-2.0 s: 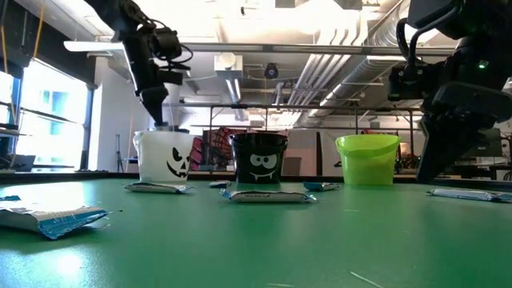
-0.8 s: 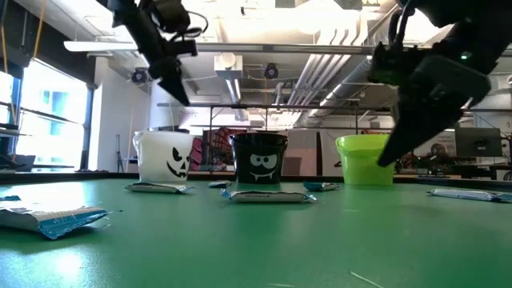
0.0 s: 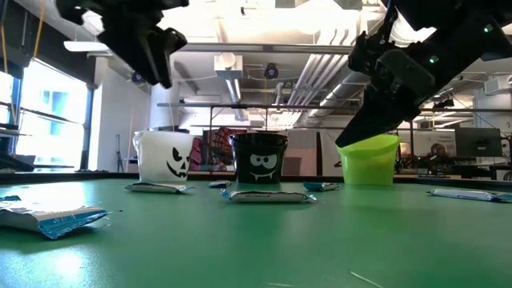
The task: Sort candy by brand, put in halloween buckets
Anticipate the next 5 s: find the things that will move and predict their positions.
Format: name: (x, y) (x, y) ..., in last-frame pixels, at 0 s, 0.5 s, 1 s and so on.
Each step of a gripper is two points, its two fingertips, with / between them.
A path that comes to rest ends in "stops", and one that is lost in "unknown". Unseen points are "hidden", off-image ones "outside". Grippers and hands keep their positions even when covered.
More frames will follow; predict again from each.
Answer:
white candy bar with green ends: (158, 188) (158, 188) (158, 188) (158, 188) (158, 187) (161, 174) (179, 182) (184, 185) (184, 185) (185, 185) (190, 186)
robot's left gripper: (169, 87)/(156, 84) (174, 141)/(150, 144) (181, 174)/(161, 180) (166, 190)/(147, 195) (163, 188)/(153, 190) (164, 175)/(155, 176) (176, 128)/(172, 129) (170, 125)/(167, 125) (179, 153)/(176, 154) (176, 175)/(176, 176) (187, 184)/(187, 184)
robot's right gripper: (339, 144)/(339, 144) (339, 144)/(339, 144) (341, 147)/(341, 147) (342, 148)/(342, 148) (340, 149)/(340, 149) (341, 150)/(341, 150) (342, 150)/(342, 150) (343, 151)/(343, 151) (335, 142)/(335, 142) (305, 111)/(305, 111) (267, 128)/(267, 128)

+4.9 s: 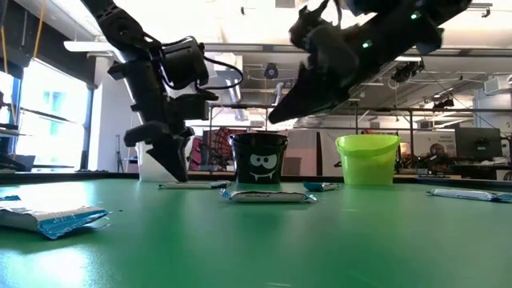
white candy bar with green ends: (189, 186) (195, 187) (195, 187) (195, 187) (195, 187) (194, 187) (193, 183) (192, 175) (188, 151) (182, 123) (181, 112)
robot's left gripper: (183, 183)/(183, 184) (189, 157)/(188, 157) (149, 167)/(146, 169) (166, 174)/(155, 185) (174, 177)/(163, 190) (172, 176)/(161, 188) (162, 183)/(162, 184) (167, 171)/(167, 171) (174, 115)/(174, 115) (174, 101)/(174, 101) (178, 88)/(178, 88)
robot's right gripper: (271, 120)/(271, 120) (254, 140)/(254, 140) (234, 166)/(234, 166) (233, 181)/(233, 181) (222, 189)/(222, 189) (223, 190)/(223, 190) (224, 190)/(224, 190) (223, 190)/(223, 190) (236, 176)/(236, 176) stops

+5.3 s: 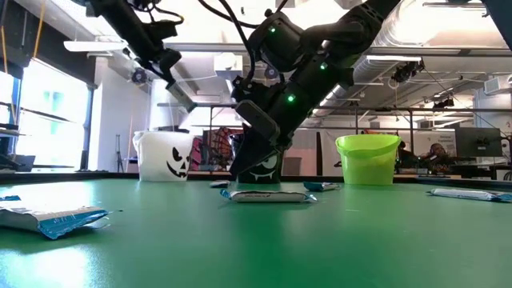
white candy bar with green ends: (181, 97) (166, 118) hidden hidden hidden hidden hidden hidden hidden hidden hidden
white candy bar with blue ends: (40, 218) (40, 218) (40, 218) (40, 218) (40, 218) (40, 218) (40, 218) (40, 218) (41, 219) (41, 218) (33, 208)
robot's left gripper: (173, 82)/(173, 82) (162, 111)/(162, 111) (161, 139)/(161, 139) (170, 142)/(171, 142) (194, 110)/(195, 110) (197, 89)/(193, 87) (104, 65)/(92, 43) (19, 132)/(8, 115) outside outside outside
robot's right gripper: (233, 172)/(233, 172) (232, 171)/(232, 171) (232, 171)/(232, 171) (229, 170)/(229, 170) (222, 154)/(222, 154) (277, 129)/(277, 129) (295, 122)/(295, 122) stops

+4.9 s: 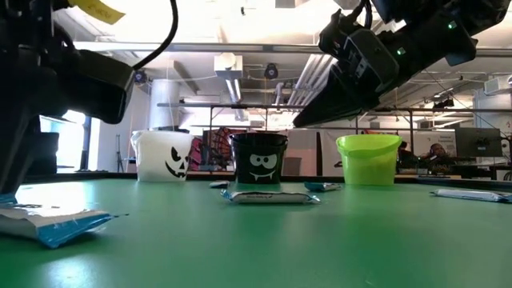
white candy bar with blue ends: (42, 222) (47, 180) (123, 158) (163, 133) (183, 110) (177, 106) (163, 128) hidden hidden hidden hidden
robot's left gripper: outside outside (111, 114)/(111, 114) (159, 102)/(159, 102) (180, 82)/(180, 82) (168, 90)/(168, 90) (159, 127)/(159, 127) (159, 142)/(159, 142) (164, 141)/(165, 141) (173, 118)/(175, 119) (200, 89)/(200, 89)

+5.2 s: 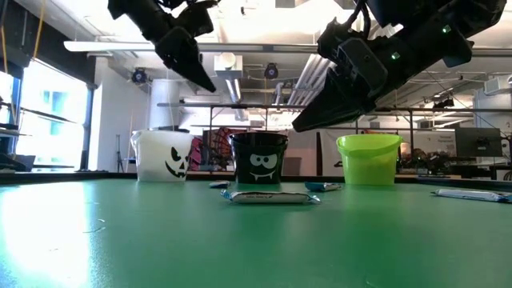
robot's left gripper: (215, 91)/(214, 90) (215, 104)/(214, 104) (224, 147)/(224, 153) (218, 169)/(219, 176) (218, 174)/(217, 181) (219, 178)/(217, 185) (217, 183)/(217, 186) (226, 170)/(226, 170) (226, 165)/(226, 167) (224, 179)/(224, 186) (223, 184)/(223, 185)

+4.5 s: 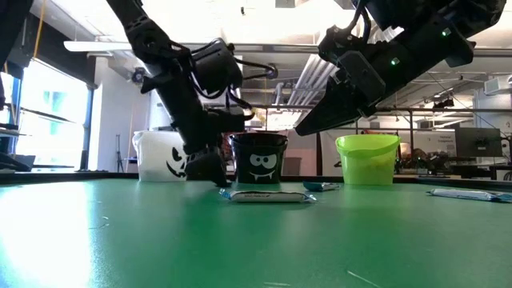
white candy bar with blue ends: (223, 183) (224, 183) (230, 175) (232, 152) (228, 125) (214, 97) (197, 113) (179, 182) stops
robot's left gripper: (224, 179)/(224, 186) (223, 184)/(223, 185) (229, 167)/(229, 167) (230, 135)/(230, 135) (225, 99)/(225, 99) (215, 71)/(215, 71) (203, 57)/(203, 57) (197, 62)/(197, 62) (198, 72)/(198, 72) (188, 73)/(188, 73) (201, 89)/(201, 89)

